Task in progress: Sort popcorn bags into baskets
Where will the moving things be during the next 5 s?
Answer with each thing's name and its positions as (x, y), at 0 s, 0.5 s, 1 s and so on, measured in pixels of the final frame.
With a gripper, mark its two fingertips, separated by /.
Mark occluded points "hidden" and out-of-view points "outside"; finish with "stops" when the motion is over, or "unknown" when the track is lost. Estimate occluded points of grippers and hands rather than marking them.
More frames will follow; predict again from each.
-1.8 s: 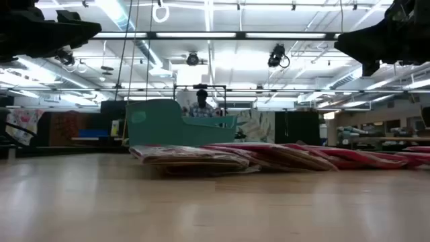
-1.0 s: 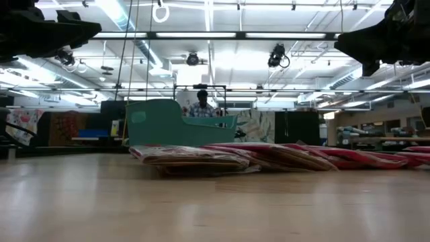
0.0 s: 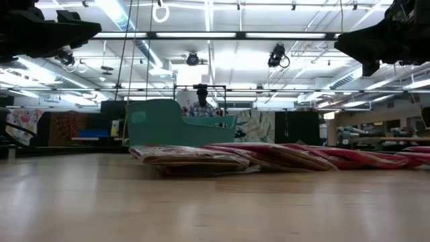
robot's left gripper: (101, 28)/(85, 31) (101, 29)/(85, 31) (101, 28)/(85, 31) (101, 28)/(85, 31) (99, 21)/(78, 5) (99, 24)/(78, 1) (118, 47)/(106, 29) (122, 84)/(107, 73) (129, 110)/(109, 118) (148, 121)/(124, 147) (159, 132)/(142, 157)

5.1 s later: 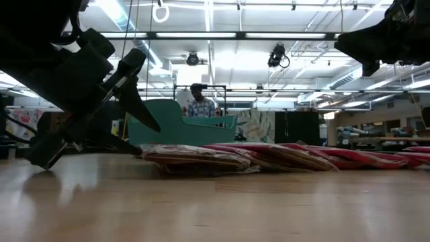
red popcorn bag: (194, 156) (190, 142) (179, 111) (172, 66) (174, 44) (174, 30) (172, 25) (176, 42) (185, 83) (187, 107) hidden
robot's left gripper: (160, 133)/(143, 157) (152, 150)/(151, 151) (141, 110)/(140, 111) (142, 64)/(142, 64) (144, 44)/(144, 44) (145, 40)/(145, 40) (146, 24)/(146, 24) (156, 39)/(156, 39) (173, 83)/(173, 83) (171, 109)/(172, 109) (170, 109)/(173, 109)

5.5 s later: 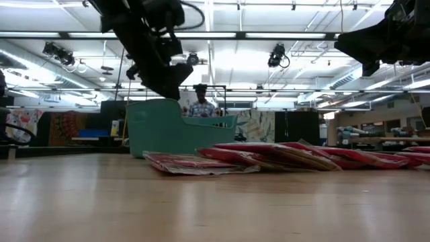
red popcorn bag: (200, 165) (200, 165) (200, 165) (200, 165) (200, 165) (200, 165) (207, 162) (204, 116) (195, 61) (193, 69) (191, 67)
robot's left gripper: (172, 99)/(180, 100) (186, 80)/(191, 83) (199, 103)/(195, 106) (199, 132)/(192, 141) (170, 147)/(152, 159) (169, 157)/(151, 169) (166, 163)/(157, 169) (167, 103)/(166, 104) (182, 51)/(181, 50) (194, 48)/(194, 47) (184, 59)/(184, 59)

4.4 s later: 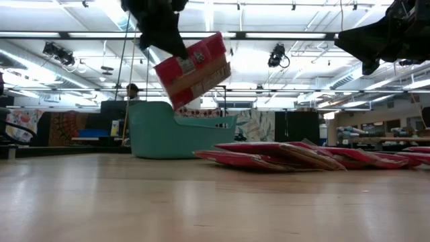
red popcorn bag: (193, 71) (193, 61) (183, 90) hidden hidden hidden hidden hidden hidden hidden hidden
red popcorn bag: (283, 155) (283, 155) (283, 155) (283, 155) (283, 155) (283, 155) (283, 154) (284, 154) (281, 144) (263, 83) (239, 65)
robot's left gripper: (188, 57)/(189, 56) (188, 53)/(188, 53) (179, 86)/(180, 86) (170, 108)/(173, 109) (195, 90)/(198, 94) (216, 115)/(214, 123) (238, 127)/(231, 138) (248, 138)/(239, 153) (242, 154)/(241, 156) (232, 83)/(232, 83) (219, 62)/(219, 62)

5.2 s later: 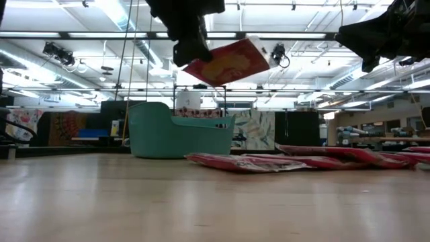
red popcorn bag: (228, 62) (219, 67) (209, 71) (199, 76) (199, 77) (200, 79) (200, 82) (191, 98) (183, 115) hidden hidden
robot's left gripper: (210, 60)/(210, 60) (198, 57)/(199, 57) (193, 67)/(193, 67) (188, 71)/(188, 71) (189, 73)/(189, 74) (188, 73)/(188, 74) (188, 74)/(189, 74) (175, 97)/(175, 97) (169, 115)/(169, 116) (178, 110)/(183, 116) (218, 114)/(211, 121)

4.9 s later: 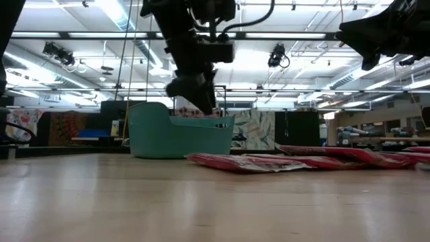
red popcorn bag: (247, 163) (247, 163) (246, 156) (235, 122) (222, 89) (202, 83) (186, 113) hidden hidden hidden hidden
robot's left gripper: (215, 108)/(212, 116) (218, 137)/(204, 146) (220, 158)/(206, 168) (206, 157)/(205, 158) (210, 79)/(210, 79) (193, 79)/(193, 79) (177, 111)/(177, 111) (175, 115)/(177, 118) (189, 100)/(191, 108) (219, 102)/(218, 109) (230, 130)/(225, 139)

